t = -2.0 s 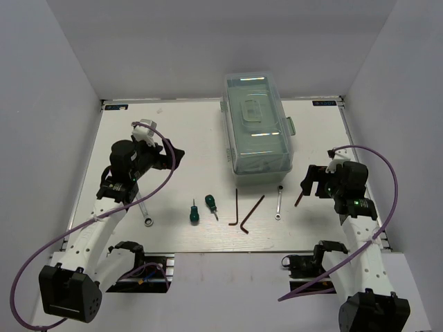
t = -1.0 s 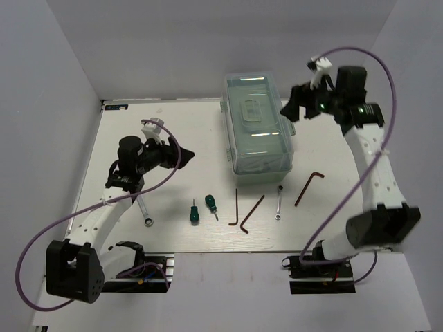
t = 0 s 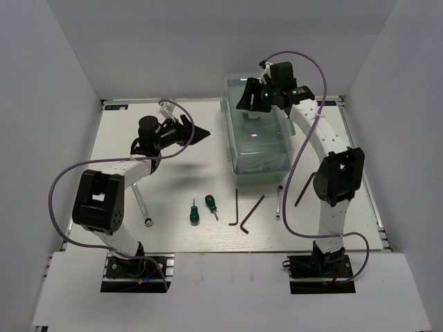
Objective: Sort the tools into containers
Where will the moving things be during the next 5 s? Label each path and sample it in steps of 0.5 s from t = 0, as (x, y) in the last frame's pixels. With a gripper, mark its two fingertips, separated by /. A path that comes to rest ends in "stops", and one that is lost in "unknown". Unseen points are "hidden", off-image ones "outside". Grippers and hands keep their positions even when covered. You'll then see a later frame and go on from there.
robot's left gripper: (202, 133)/(210, 133) (214, 121)/(222, 122) (222, 112)/(229, 115) (239, 112)/(245, 115) (244, 111)/(253, 113) (248, 109)/(256, 109) (251, 109)/(255, 108) stops
robot's right gripper: (238, 107)/(250, 109) (236, 107)/(248, 110) (240, 103)/(248, 108) (241, 102)/(248, 107) (241, 102)/(248, 107) (268, 97)/(282, 101) (302, 128)/(316, 134) (298, 125)/(305, 133) (299, 122)/(304, 130) (293, 126)/(297, 132) (291, 130)/(292, 130)

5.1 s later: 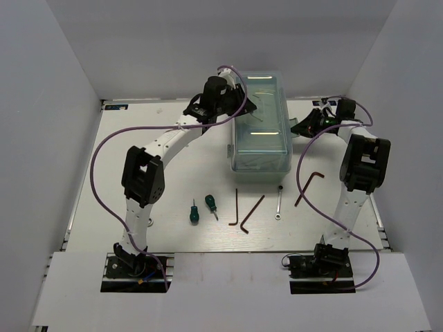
green toolbox with clear lid: (261, 127) (249, 119) (244, 121) (238, 126) (235, 132) stops
large brown hex key: (308, 187) (308, 187) (308, 187) (308, 187) (308, 187) (308, 187) (308, 187) (307, 187) (307, 188) (305, 181) (285, 148)
robot's left gripper: (251, 107)/(254, 106) (204, 95)/(206, 94) (186, 111)/(189, 111) (154, 138)/(172, 131) (131, 123)/(151, 113) (145, 137)/(158, 132) (144, 179)/(159, 173) (154, 188)/(169, 183) (161, 194)/(170, 191) (199, 187)/(205, 189) (223, 202)/(230, 207)
robot's right gripper: (291, 130)/(292, 131) (293, 130)/(294, 131) (294, 129)/(295, 130) (295, 129)/(296, 130) (295, 131)/(296, 131) (302, 128)/(316, 135) (314, 186)/(321, 188) (303, 191)/(313, 193) (310, 189)/(311, 189) (308, 184)/(309, 184) (278, 145)/(279, 145)

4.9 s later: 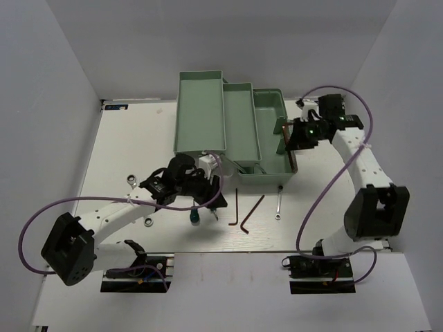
large brown hex key: (289, 147) (268, 152) stops
thin brown hex key: (235, 208) (235, 208) (236, 208) (238, 208) (241, 209) (245, 213) (283, 183) (277, 150) (271, 152) stops
robot's left gripper: (220, 199)/(227, 204) (231, 209)/(240, 214) (235, 205)/(244, 208) (234, 208)/(239, 209) (239, 209)/(239, 209) (241, 212)/(241, 212) (283, 184)/(283, 184) (276, 148)/(277, 148) (273, 142)/(286, 147) (197, 156)/(208, 157) (176, 203)/(188, 204)
robot's right gripper: (287, 149)/(288, 149) (263, 142)/(274, 142) (287, 158)/(294, 158) (294, 167)/(301, 168) (293, 166)/(304, 169) (298, 172)/(298, 172) (305, 174)/(305, 174) (306, 174)/(309, 174) (284, 189)/(285, 189) (270, 219)/(268, 208) (258, 213)/(251, 201)

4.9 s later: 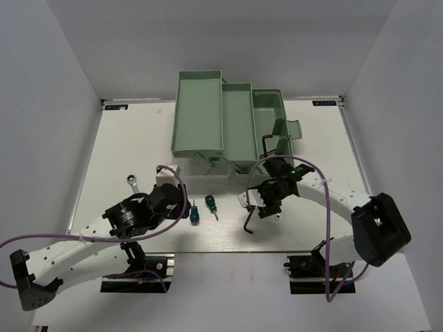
medium brown hex key: (252, 214) (251, 214) (250, 213) (249, 213) (264, 160) (272, 137) (269, 148) stops
large silver ring wrench: (140, 201) (140, 201) (140, 201) (140, 201) (140, 201) (140, 201) (140, 201) (141, 199) (143, 197) (148, 200) (153, 204)
robot's left gripper: (178, 203)/(190, 203) (166, 209)/(183, 207) (158, 215)/(181, 210) (156, 214)/(178, 207) (143, 210)/(164, 198) (136, 209)/(155, 197) (136, 206)/(151, 197) (137, 207)/(149, 198) (142, 199)/(145, 197) (147, 203)/(150, 201) (151, 205)/(154, 202)
robot's right gripper: (262, 214)/(255, 200) (253, 210)/(248, 205) (255, 214)/(255, 214) (253, 216)/(253, 216) (269, 170)/(270, 170) (275, 137)/(275, 136) (272, 144)/(285, 142) (283, 156)/(296, 156) (291, 154)/(302, 155) (290, 157)/(304, 159) (292, 157)/(305, 158)

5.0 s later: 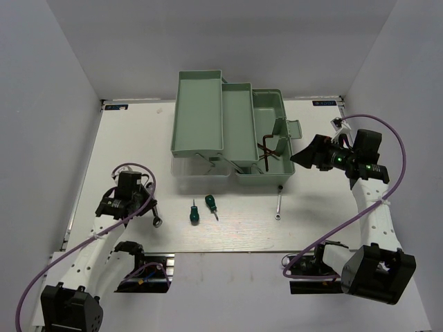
large silver ring wrench: (153, 204) (156, 205) (159, 206) (167, 210) (179, 218) (179, 218) (179, 218) (179, 218) (178, 220) (183, 218) (209, 210)
robot's left gripper: (151, 205)/(154, 202) (153, 203)/(157, 201) (157, 205)/(160, 203) (158, 205)/(161, 203) (160, 202)/(160, 202) (168, 212)/(174, 210) (174, 215)/(182, 214) (175, 214)/(183, 213) (180, 213)/(180, 213) (182, 212)/(184, 212) (207, 208)/(208, 208)
robot's right gripper: (292, 157)/(305, 158) (291, 158)/(304, 159) (291, 159)/(304, 160) (285, 167)/(292, 164) (267, 206)/(266, 190) (248, 209)/(254, 190) (249, 200)/(258, 182) (251, 200)/(261, 183) (262, 186)/(263, 185) (272, 180)/(272, 180) (278, 177)/(278, 177)

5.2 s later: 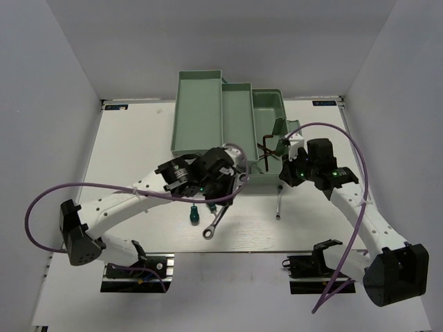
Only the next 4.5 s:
large silver ring wrench: (226, 206) (248, 158) (233, 121) (236, 132) stops
small silver ring wrench: (279, 203) (279, 203) (279, 203) (279, 203) (279, 203) (279, 203) (279, 203) (278, 203) (265, 212) (256, 157)
robot's left gripper: (229, 200)/(230, 200) (250, 149)/(252, 149) (232, 112)/(235, 112) (240, 109)/(258, 111) (189, 166)/(207, 170) (178, 190)/(195, 192) (176, 196)/(193, 197) (175, 197)/(192, 198) (180, 199)/(197, 200) (181, 211)/(198, 212)
robot's right gripper: (280, 176)/(281, 176) (284, 175)/(284, 175) (278, 180)/(290, 174) (276, 201)/(285, 197) (280, 206)/(287, 204) (278, 203)/(282, 203) (276, 205)/(282, 203) (279, 201)/(279, 201) (264, 215)/(264, 215) (257, 155)/(257, 155)

